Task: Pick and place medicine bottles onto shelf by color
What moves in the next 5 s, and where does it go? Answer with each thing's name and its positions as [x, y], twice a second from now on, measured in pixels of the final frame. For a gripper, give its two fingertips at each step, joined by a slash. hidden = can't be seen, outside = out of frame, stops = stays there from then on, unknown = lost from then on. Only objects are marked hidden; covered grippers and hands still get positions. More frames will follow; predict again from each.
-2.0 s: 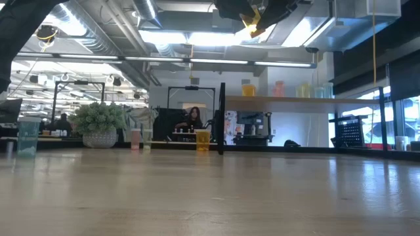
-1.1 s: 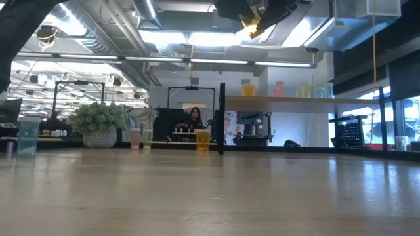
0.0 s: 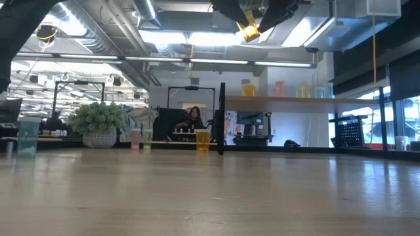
large orange medicine bottle: [247, 27] [244, 31] [243, 32] [241, 33] [243, 32] [243, 35] [242, 51] [240, 68] [239, 81] stops
robot's left gripper: [249, 25]/[249, 25] [245, 28]/[245, 29] [242, 30]/[242, 32] [242, 30]/[243, 32] [243, 30]/[243, 32] [242, 32]/[243, 31] [239, 57]/[240, 56] [238, 79]/[238, 78] stops
robot's right gripper: [259, 31]/[260, 32] [260, 32]/[261, 33] [260, 32]/[261, 33] [260, 32]/[261, 33] [260, 32]/[261, 33] [270, 23]/[271, 25] [273, 19]/[274, 21] [273, 19]/[274, 21] [279, 17]/[278, 21] stops

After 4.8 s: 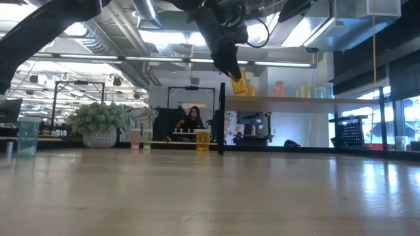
robot's left gripper: [238, 81]/[240, 79] [239, 80]/[240, 79] [240, 80]/[241, 79] [237, 81]/[238, 81] [237, 84]/[237, 84] [238, 84]/[238, 83] [238, 84]/[238, 83] [239, 83]/[239, 83] [239, 80]/[240, 81] [243, 65]/[243, 67] [215, 68]/[214, 67]

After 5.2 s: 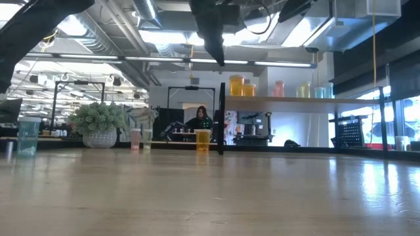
large orange medicine bottle: [237, 87] [237, 87] [237, 87] [238, 87] [239, 87] [240, 88] [241, 88] [243, 88] [248, 88] stops
robot's left gripper: [223, 66]/[222, 62] [225, 69]/[225, 67] [226, 70]/[227, 69] [227, 71]/[227, 71] [230, 80]/[230, 80] [238, 76]/[238, 76] [226, 81]/[226, 81] [233, 88]/[233, 88] [240, 85]/[240, 85] [239, 85]/[239, 85] [225, 54]/[225, 54]
robot's right gripper: [281, 17]/[279, 21] [281, 17]/[279, 21] [281, 17]/[279, 21] [273, 11]/[273, 16] stops

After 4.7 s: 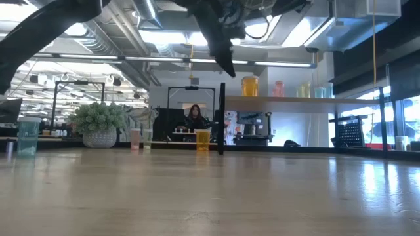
robot's left gripper: [235, 78]/[235, 78] [214, 40]/[214, 40] [182, 15]/[182, 15] outside outside [73, 4]/[73, 3] [59, 16]/[58, 12] outside outside outside outside
robot's right gripper: [273, 11]/[272, 15] [272, 10]/[272, 15] outside outside outside outside outside outside [88, 1]/[94, 12] [51, 50]/[62, 55] [39, 62]/[52, 68]

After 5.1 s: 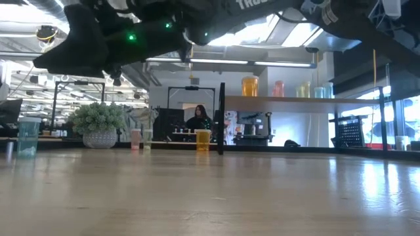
robot's right gripper: [39, 64]/[52, 70] [32, 81]/[46, 85] [31, 80]/[45, 84] [29, 106]/[44, 107] [39, 106]/[53, 108] [39, 106]/[53, 108] [40, 115]/[54, 116] [32, 114]/[47, 116] [32, 118]/[46, 120] [30, 110]/[45, 113] [29, 119]/[44, 121]

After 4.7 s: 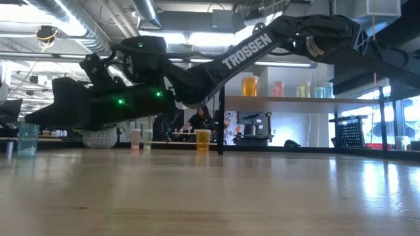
teal medicine bottle with pills: [28, 138] [27, 138] [25, 138] [26, 138] [31, 137] [39, 137] [43, 137] stops
robot's right gripper: [30, 116]/[45, 119] [29, 117]/[44, 119] [31, 113]/[41, 115] [34, 114]/[43, 116] [42, 116]/[49, 118] [52, 123]/[59, 126] [70, 139]/[75, 141] [83, 119]/[86, 121] [124, 77]/[124, 84] [191, 18]/[188, 29] outside

